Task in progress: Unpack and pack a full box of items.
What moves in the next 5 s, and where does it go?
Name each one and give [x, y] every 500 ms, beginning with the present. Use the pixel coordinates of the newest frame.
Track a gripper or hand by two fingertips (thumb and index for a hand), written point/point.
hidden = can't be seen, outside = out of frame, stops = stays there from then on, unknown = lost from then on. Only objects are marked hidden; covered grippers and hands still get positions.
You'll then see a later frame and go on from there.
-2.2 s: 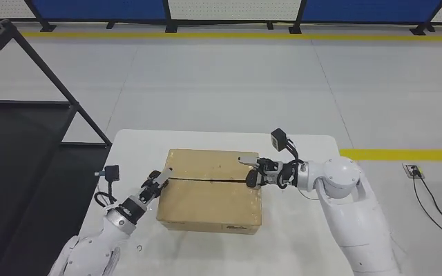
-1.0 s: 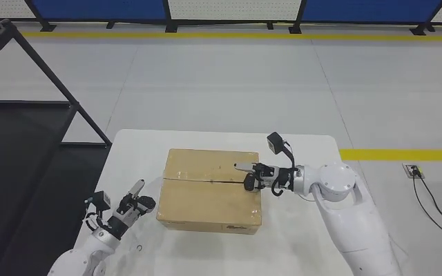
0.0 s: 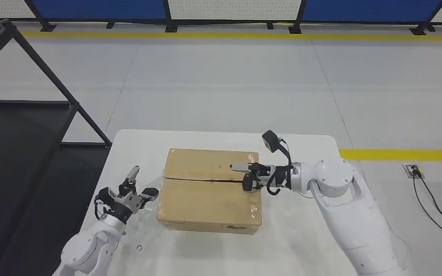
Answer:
clear tape strip: [155, 195] [156, 186] [155, 180] [152, 180] [156, 181] [158, 181] [149, 173] [146, 163] [159, 159] [183, 163] [200, 168]
robot's left gripper: [155, 191]/[135, 165] [155, 183]/[131, 158] [147, 178]/[121, 156] [142, 177]/[113, 156] [155, 184]/[131, 159] [153, 179]/[127, 155] [134, 165]/[101, 146] [133, 152]/[99, 134] [161, 147]/[139, 128] [185, 152]/[175, 131] [205, 158]/[204, 137]
robot's right gripper: [231, 166]/[244, 183] [233, 158]/[245, 178] [230, 158]/[243, 179] [232, 156]/[244, 178] [232, 157]/[244, 179] [232, 158]/[244, 179] [230, 159]/[243, 180] [230, 160]/[243, 181] [231, 160]/[243, 181] [233, 162]/[245, 183] [235, 163]/[246, 184]

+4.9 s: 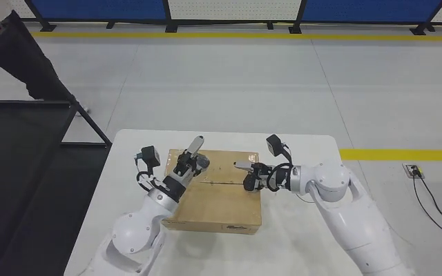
clear tape strip: [200, 168] [203, 171] [207, 175] [210, 177] [211, 178] [208, 177] [189, 168] [175, 167] [155, 163] [128, 157] [102, 157]
hand on the left: outside outside [144, 28]/[140, 34] [227, 33]/[223, 43] [284, 36]/[278, 42] [352, 72]/[339, 78] [432, 133]/[406, 139] outside outside outside outside
robot's left gripper: [202, 157]/[200, 137] [209, 158]/[210, 138] [211, 164]/[217, 143] [217, 168]/[227, 150] [217, 168]/[227, 151] [215, 168]/[230, 156] [190, 157]/[191, 144] [169, 158]/[158, 142] [165, 152]/[160, 144] [133, 145]/[133, 145] [101, 144]/[101, 144]
robot's right gripper: [235, 162]/[246, 184] [235, 163]/[246, 184] [235, 162]/[246, 183] [239, 161]/[249, 182] [242, 160]/[251, 181] [248, 155]/[255, 178] [252, 156]/[257, 179] [250, 154]/[256, 178] [248, 153]/[254, 176] [249, 154]/[254, 177] [258, 151]/[255, 169]

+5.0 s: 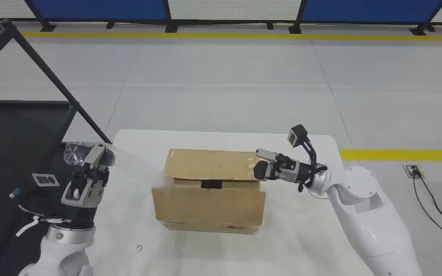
clear tape strip: [102, 157] [88, 159] [118, 158] [148, 158] [143, 158] [142, 159] [158, 159] [170, 160] [180, 161] [189, 165] [193, 171]
robot's left gripper: [101, 144]/[101, 144] [88, 143]/[88, 143] [128, 141]/[128, 141] [161, 144]/[161, 144] [130, 139]/[130, 139] [150, 146]/[150, 145] [162, 144]/[162, 144] [173, 144]/[174, 144] [189, 154]/[190, 154] [187, 165]/[210, 158] [187, 169]/[212, 161]
robot's right gripper: [258, 151]/[255, 169] [253, 169]/[252, 187] [246, 159]/[247, 182] [247, 158]/[250, 182] [246, 158]/[249, 182] [242, 158]/[247, 182] [241, 158]/[247, 182] [241, 157]/[247, 181] [242, 156]/[247, 181] stops

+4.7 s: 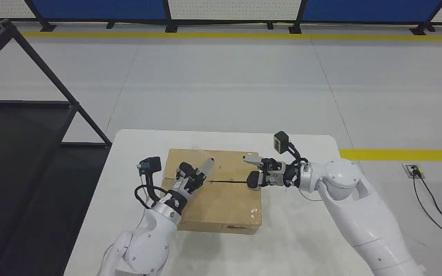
clear tape strip: [193, 167] [193, 174] [193, 179] [193, 179] [193, 179] [194, 179] [195, 179] stops
robot's left gripper: [187, 167]/[213, 159] [187, 174]/[209, 164] [186, 180]/[206, 168] [183, 178]/[205, 168] [181, 175]/[207, 169] [182, 173]/[213, 171] [187, 175]/[219, 174] [192, 180]/[225, 182] [193, 184]/[226, 187] [191, 183]/[225, 186] [189, 184]/[223, 188]
robot's right gripper: [245, 156]/[249, 181] [245, 157]/[249, 181] [245, 158]/[249, 182] [240, 160]/[245, 177] [238, 152]/[248, 164] [226, 152]/[235, 151] [223, 164]/[229, 157] [213, 166]/[222, 157] [205, 168]/[212, 163] [209, 170]/[215, 163] [211, 172]/[217, 166]

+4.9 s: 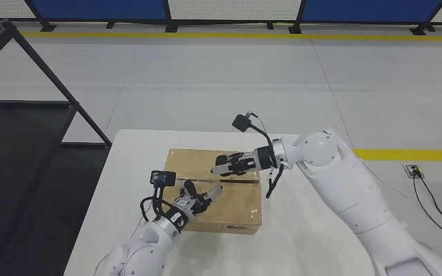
robot's left gripper: [189, 184]/[223, 188] [189, 174]/[222, 174] [195, 174]/[229, 175] [196, 178]/[230, 180] [195, 179]/[229, 181] [192, 173]/[226, 173] [197, 173]/[231, 174] [197, 173]/[231, 174] [197, 175]/[229, 173] [200, 175]/[235, 175] [201, 172]/[237, 174]
robot's right gripper: [211, 172]/[217, 166] [217, 157]/[221, 154] [220, 159]/[225, 153] [216, 162]/[220, 158] [218, 162]/[218, 162] [225, 160]/[226, 156] [227, 159]/[228, 155] [230, 159]/[233, 152] [231, 161]/[233, 154] [225, 164]/[226, 155] [245, 151]/[241, 143]

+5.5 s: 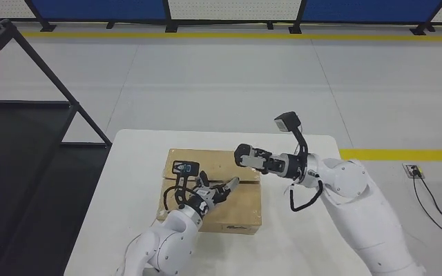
robot's left gripper: [202, 175]/[240, 179] [204, 177]/[242, 182] [204, 180]/[241, 185] [201, 182]/[238, 188] [204, 185]/[243, 195] [202, 182]/[241, 192] [145, 176]/[167, 166] [122, 184]/[137, 171] [120, 184]/[135, 171] [104, 192]/[114, 178] [88, 200]/[94, 187]
robot's right gripper: [243, 162]/[236, 153] [225, 183]/[221, 169] [225, 175]/[230, 165] [230, 173]/[239, 166] [231, 173]/[238, 167] [241, 153]/[242, 148] [224, 170]/[230, 168] [237, 173]/[238, 173] [228, 181]/[228, 181] [209, 183]/[209, 183] [186, 184]/[186, 184]

